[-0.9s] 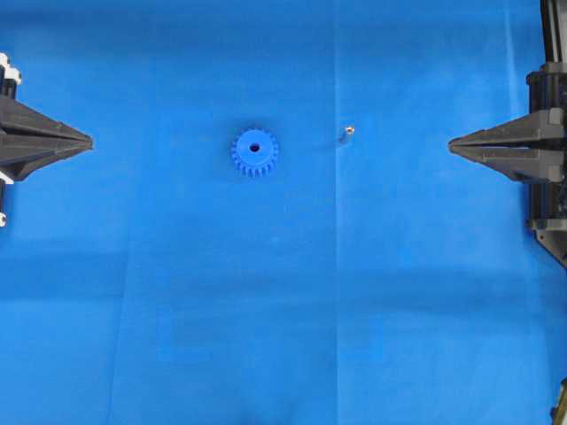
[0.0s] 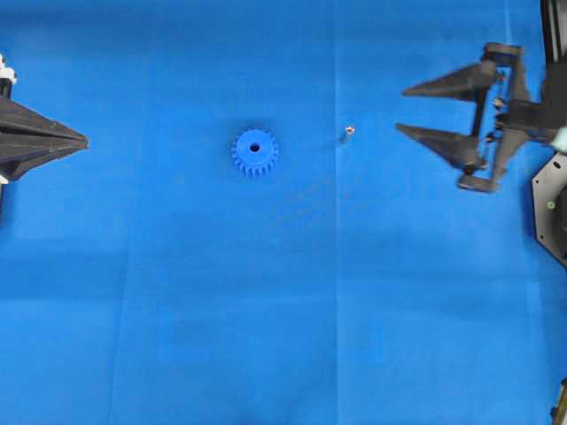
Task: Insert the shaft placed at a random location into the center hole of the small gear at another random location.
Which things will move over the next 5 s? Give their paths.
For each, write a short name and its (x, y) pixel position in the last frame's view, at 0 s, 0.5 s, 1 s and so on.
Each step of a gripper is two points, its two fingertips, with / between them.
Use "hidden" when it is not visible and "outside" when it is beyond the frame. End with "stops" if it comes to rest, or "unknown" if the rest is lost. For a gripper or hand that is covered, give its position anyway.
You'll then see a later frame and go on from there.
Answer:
small metal shaft: (347, 133) (347, 133) (347, 133) (347, 133) (350, 125) (327, 122) (283, 126) (263, 131) (254, 137) (254, 143) (246, 144)
robot's right gripper: (400, 126)/(409, 85) (354, 135)/(368, 94) (342, 143)/(355, 106) (348, 129)/(349, 124) (350, 122)/(352, 117) (349, 114)/(351, 109) (282, 121)/(283, 116) (249, 125)/(251, 119) (249, 133)/(250, 128) (249, 139)/(251, 134) (244, 141)/(245, 136)

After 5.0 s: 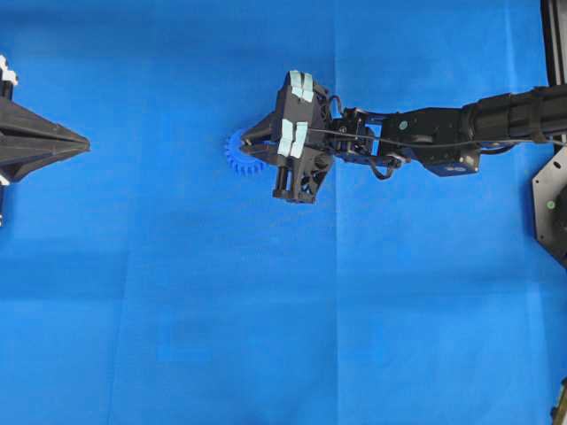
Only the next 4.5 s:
robot's right gripper: (244, 141)/(245, 136) (246, 142)/(247, 137) (239, 164)/(254, 114) (239, 159)/(253, 110) (242, 142)/(256, 87) (262, 147)/(277, 93) (329, 156)/(342, 100) (343, 154)/(355, 98) stops

